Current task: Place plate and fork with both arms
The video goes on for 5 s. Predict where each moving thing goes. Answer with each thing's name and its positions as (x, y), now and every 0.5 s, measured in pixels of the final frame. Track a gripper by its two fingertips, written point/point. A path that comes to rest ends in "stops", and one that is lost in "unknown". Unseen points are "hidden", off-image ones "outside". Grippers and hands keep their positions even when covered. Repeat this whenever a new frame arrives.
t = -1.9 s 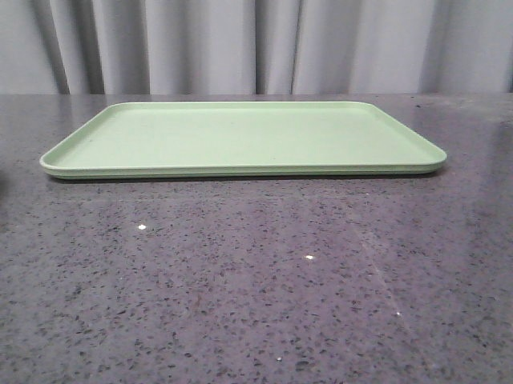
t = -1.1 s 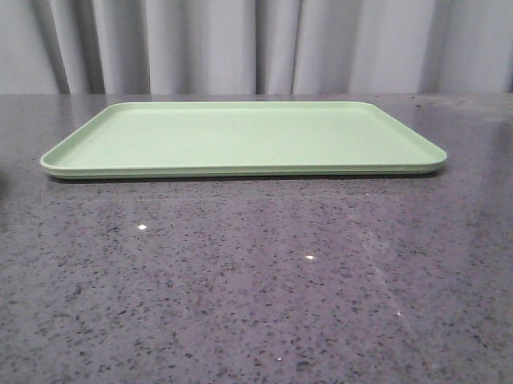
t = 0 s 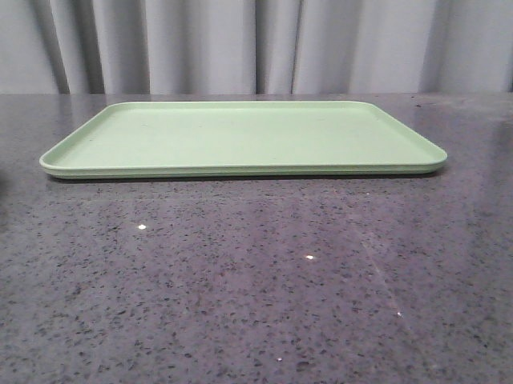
pale pink plate: hidden hidden hidden hidden hidden hidden hidden hidden hidden (7, 124) (37, 44)

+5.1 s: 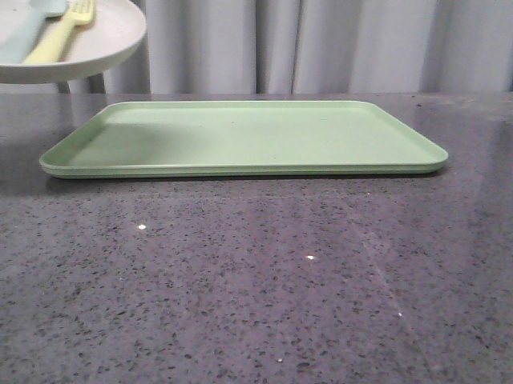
pale pink plate: (50, 37) (156, 58) (222, 102) (222, 117) (224, 126) stops
yellow plastic fork: (61, 32) (192, 59) (250, 105) (249, 119) (251, 125) (251, 125) (251, 125) (251, 125) (252, 125) (252, 125) (258, 124)
light blue plastic spoon: (30, 28) (166, 55) (227, 101) (227, 116) (228, 123) stops
robot's left gripper: outside (98, 40)/(101, 39) (142, 97)/(145, 96) (142, 108)/(149, 104) (132, 104)/(157, 91) (63, 1)/outside outside stops
robot's right gripper: outside outside outside outside outside outside outside outside (253, 49)/(292, 55) (250, 117)/(287, 120) (246, 128)/(281, 131)

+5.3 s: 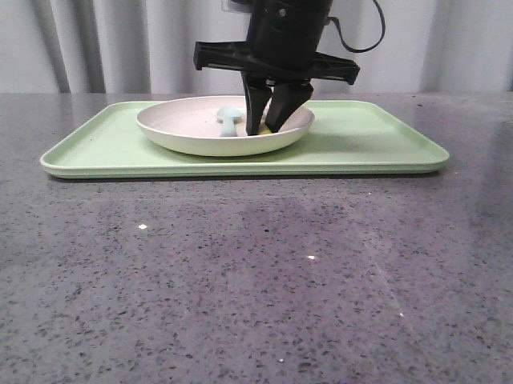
yellow plastic fork: (262, 124) (254, 112) (311, 61) (352, 55) (367, 87) (376, 125) (381, 133) stops
robot's right gripper: (254, 129)/(271, 131) (257, 120)/(265, 121) (305, 60)/(314, 61) (360, 51)/(369, 51) (359, 95)/(368, 95) (351, 96)/(376, 96) (350, 94)/(378, 94) (383, 43)/(415, 45) (470, 11)/(507, 17) outside outside

